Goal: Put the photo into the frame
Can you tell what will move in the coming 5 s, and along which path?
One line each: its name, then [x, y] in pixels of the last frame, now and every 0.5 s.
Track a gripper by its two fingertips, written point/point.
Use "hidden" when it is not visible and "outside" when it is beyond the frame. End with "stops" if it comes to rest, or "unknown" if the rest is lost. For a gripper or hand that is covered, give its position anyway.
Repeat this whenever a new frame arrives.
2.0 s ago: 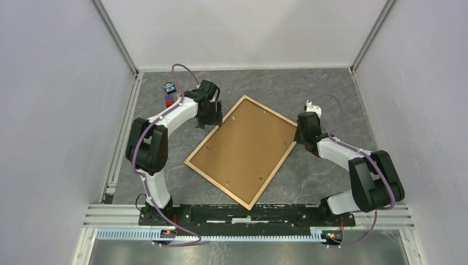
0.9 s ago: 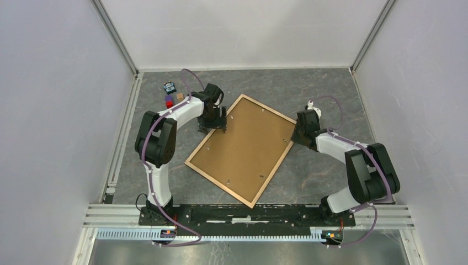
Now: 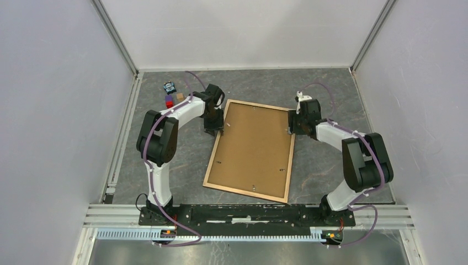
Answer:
robot's right gripper: [289, 130]/[300, 129] [287, 131]/[296, 130] [288, 127]/[296, 126] [287, 124]/[297, 124] [286, 123]/[294, 124] [288, 123]/[294, 124] [290, 123]/[294, 124] [291, 123]/[294, 124] [276, 136]/[295, 132] [284, 156]/[299, 154] [288, 148]/[292, 148]

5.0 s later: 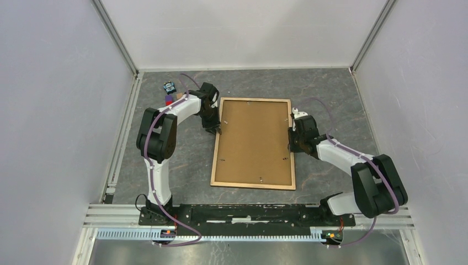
robot's left gripper: [218, 135]/[221, 134] [219, 134]/[222, 134] [219, 134]/[222, 134] [219, 134]/[222, 134] [219, 135]/[222, 134] [219, 135]/[222, 134] [219, 135]/[222, 134] [216, 136]/[224, 134] [214, 151]/[229, 145] [234, 175]/[250, 170] [248, 172]/[266, 171]
robot's right gripper: [288, 147]/[292, 147] [281, 148]/[296, 145] [283, 155]/[296, 158] [286, 156]/[294, 158] [286, 157]/[294, 159] [289, 158]/[294, 158] [290, 158]/[294, 158] [288, 157]/[295, 155] [279, 148]/[293, 145] [280, 132]/[293, 130] [266, 116]/[281, 112]

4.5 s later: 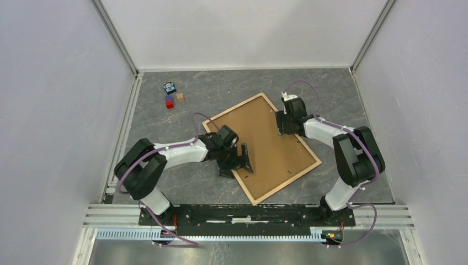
robot's left gripper: [235, 177]/[252, 172] [248, 169]/[266, 169] [237, 131]/[255, 130] [234, 126]/[253, 126] [197, 131]/[215, 126] [198, 152]/[210, 145] [200, 164]/[208, 162] stops
robot's right gripper: [280, 131]/[293, 129] [266, 117]/[282, 112] [299, 143]/[318, 143] [300, 150]/[312, 153] [305, 141]/[305, 141] [300, 135]/[309, 136] [297, 146]/[310, 147] [294, 145]/[307, 149] [297, 142]/[307, 146] [302, 145]/[306, 146] [294, 145]/[306, 145]

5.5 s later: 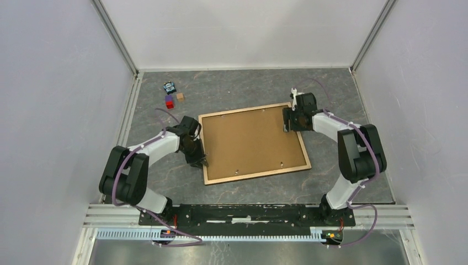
robot's left gripper: [205, 167]/[208, 166] [215, 175]/[227, 166] [219, 135]/[235, 129] [227, 107]/[245, 103] [221, 112]/[239, 110] [219, 124]/[237, 123] [215, 131]/[230, 129] [216, 134]/[228, 131] [218, 134]/[225, 132] stops
robot's right gripper: [284, 129]/[297, 128] [278, 115]/[296, 110] [282, 148]/[297, 153] [279, 154]/[288, 161] [287, 146]/[287, 146] [293, 128]/[293, 128] [289, 129]/[300, 128] [285, 120]/[300, 119] [285, 121]/[300, 120] [286, 120]/[299, 124] [286, 118]/[297, 124]

